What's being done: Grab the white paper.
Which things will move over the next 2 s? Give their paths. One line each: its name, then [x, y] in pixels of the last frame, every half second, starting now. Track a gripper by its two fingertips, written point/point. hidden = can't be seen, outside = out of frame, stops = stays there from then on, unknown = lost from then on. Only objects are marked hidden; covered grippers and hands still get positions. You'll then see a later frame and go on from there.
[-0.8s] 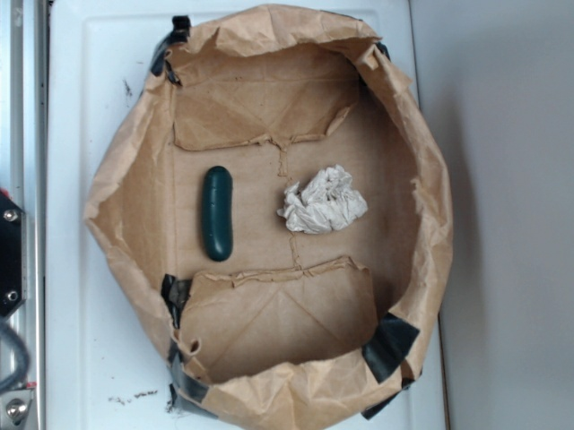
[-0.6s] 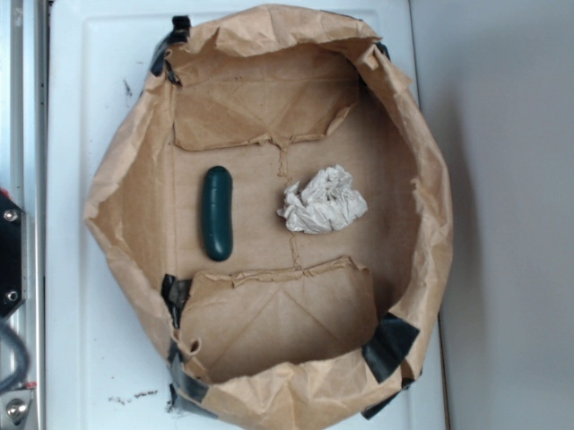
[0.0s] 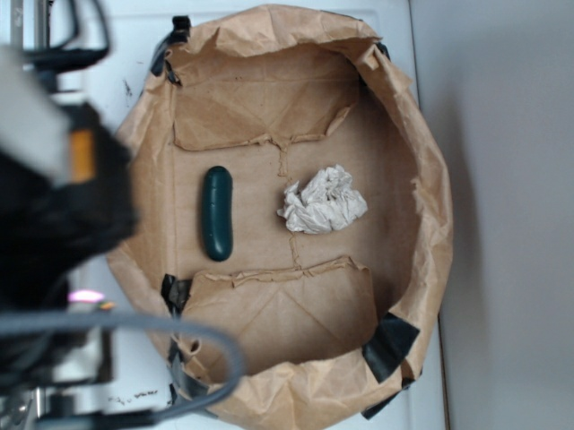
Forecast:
crumpled white paper: [323, 202] [323, 202] [323, 202] [333, 205] [339, 207]
black robot gripper: [76, 291]/[76, 211] [177, 260]/[177, 185] [289, 228]/[289, 161] [326, 232]/[327, 170] [348, 235]/[350, 175]

